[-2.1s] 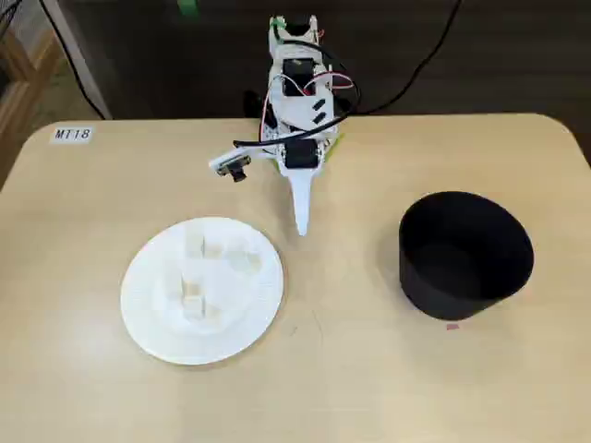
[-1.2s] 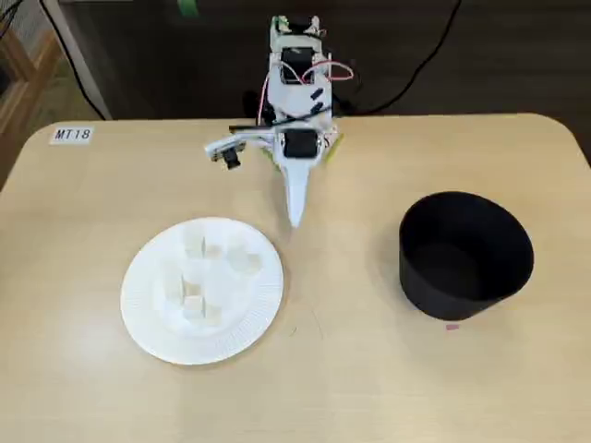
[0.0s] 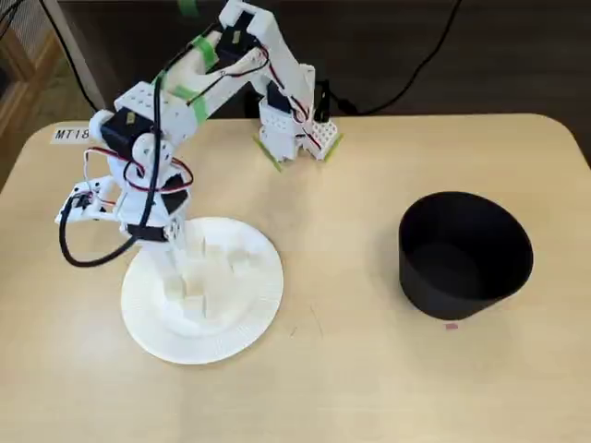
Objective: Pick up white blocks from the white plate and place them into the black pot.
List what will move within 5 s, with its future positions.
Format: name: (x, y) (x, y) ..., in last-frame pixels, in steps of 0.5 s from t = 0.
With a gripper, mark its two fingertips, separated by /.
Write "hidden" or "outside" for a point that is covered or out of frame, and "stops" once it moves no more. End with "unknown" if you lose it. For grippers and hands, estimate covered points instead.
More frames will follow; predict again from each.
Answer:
white block: (174, 285) (174, 285) (165, 282) (297, 240) (497, 210) (464, 263) (460, 281) stops
white block: (195, 245) (195, 245) (195, 245) (195, 245) (195, 245) (195, 245) (195, 245) (195, 245) (195, 245) (195, 246) (267, 243)
white robot gripper: (170, 276)/(182, 257) (170, 297)/(183, 273) (160, 298)/(170, 278) (300, 251)/(297, 237) (512, 220)/(491, 213) (466, 255)/(448, 248) (300, 235)/(295, 229) (192, 239)/(201, 218) (186, 254)/(200, 227) (189, 259)/(200, 238) (267, 254)/(267, 241)

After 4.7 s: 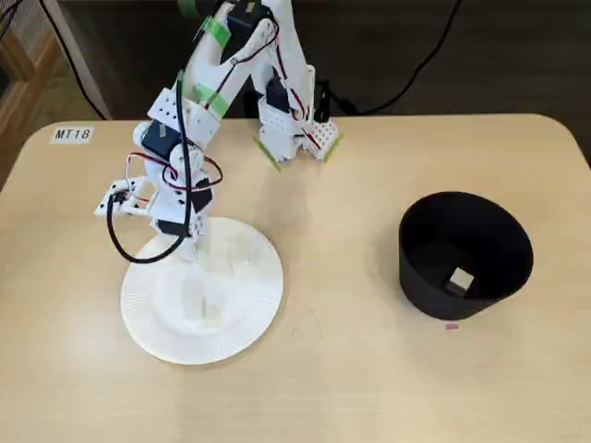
white block: (460, 281) (460, 281) (460, 281) (454, 283) (447, 285) stops
white block: (196, 246) (315, 241) (433, 236) (460, 242) (464, 251) (466, 258) stops
white block: (194, 306) (194, 306) (194, 306) (194, 306) (194, 306) (194, 306) (194, 306) (194, 306) (242, 248) (357, 219) (450, 250)
white robot gripper: (191, 259)/(199, 241) (318, 251)/(313, 240) (446, 243)/(426, 240) (386, 255)/(373, 248) (280, 273)/(277, 258) (193, 299)/(200, 275) (193, 318)/(201, 289) (192, 320)/(199, 297) (245, 259)/(247, 242) (368, 226)/(359, 212) (444, 229)/(429, 221)

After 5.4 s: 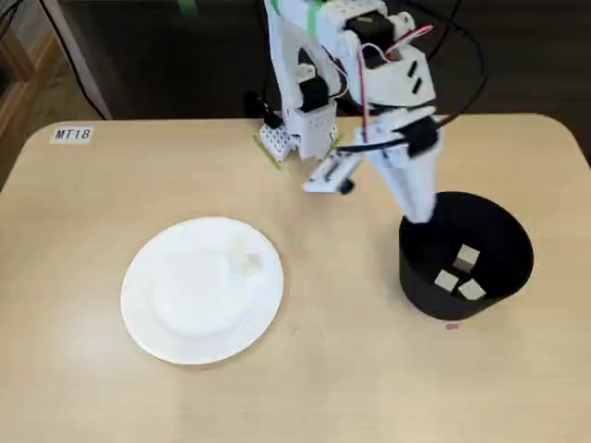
white block: (239, 259) (239, 259) (239, 259) (239, 259) (239, 259) (256, 265) (361, 250) (477, 230) (466, 266) (456, 295) (456, 295)
white robot gripper: (423, 221)/(415, 220) (260, 210)/(262, 206) (239, 237)/(256, 223) (218, 263)/(250, 241) (224, 268)/(248, 250) (249, 275)/(259, 259) (363, 259)/(356, 249) (472, 217)/(454, 219) (412, 215)/(403, 213) (353, 215)/(351, 209) (310, 220)/(310, 215)

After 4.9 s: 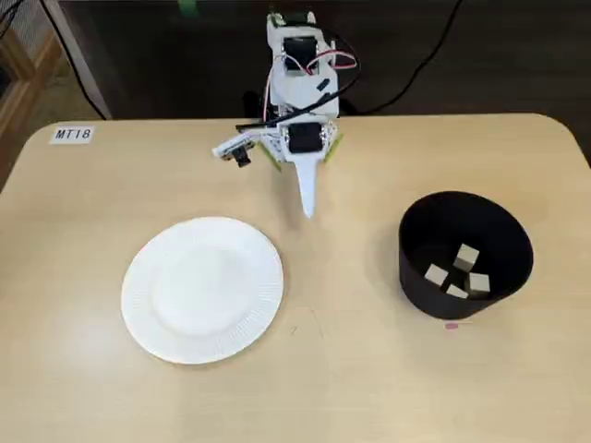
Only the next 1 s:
white robot gripper: (308, 218)/(308, 213) (316, 228)/(315, 223) (316, 228)/(315, 223)

